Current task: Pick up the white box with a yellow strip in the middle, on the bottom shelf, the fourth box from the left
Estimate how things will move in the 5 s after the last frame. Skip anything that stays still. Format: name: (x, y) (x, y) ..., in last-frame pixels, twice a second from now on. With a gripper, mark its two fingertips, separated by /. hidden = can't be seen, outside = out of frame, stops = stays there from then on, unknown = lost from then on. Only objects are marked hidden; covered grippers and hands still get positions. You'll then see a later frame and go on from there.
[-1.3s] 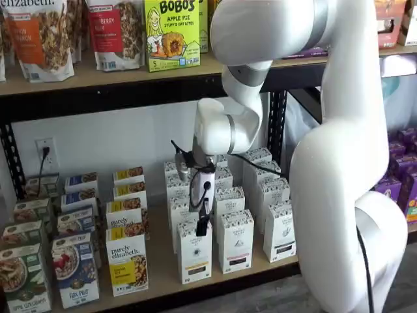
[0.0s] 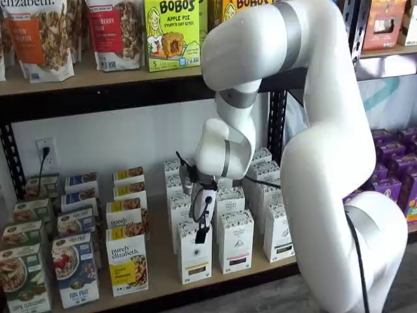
gripper: (200, 240)/(194, 218) (198, 237)/(193, 215) (199, 233)/(194, 211) (201, 233)/(196, 212) (201, 233)/(196, 213) (201, 238)/(195, 219) (201, 241)/(195, 221) (200, 242)/(195, 224) (200, 241)/(195, 226) stops

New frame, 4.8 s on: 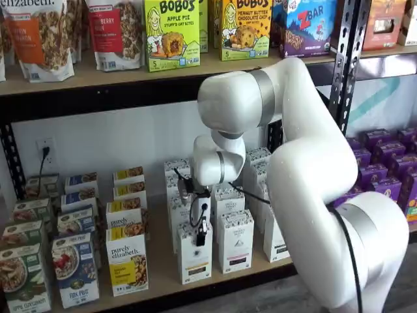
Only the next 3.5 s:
white box with yellow strip: (195, 251) (195, 252) (196, 254) (199, 261) (202, 268) (205, 273) (208, 275) (211, 277)
gripper: (200, 241)/(196, 227) (200, 240)/(197, 229) (201, 242)/(197, 231) (202, 249)/(198, 238) (206, 255)/(202, 244) (212, 260)/(208, 247) (216, 263)/(211, 249) (217, 261)/(212, 246)

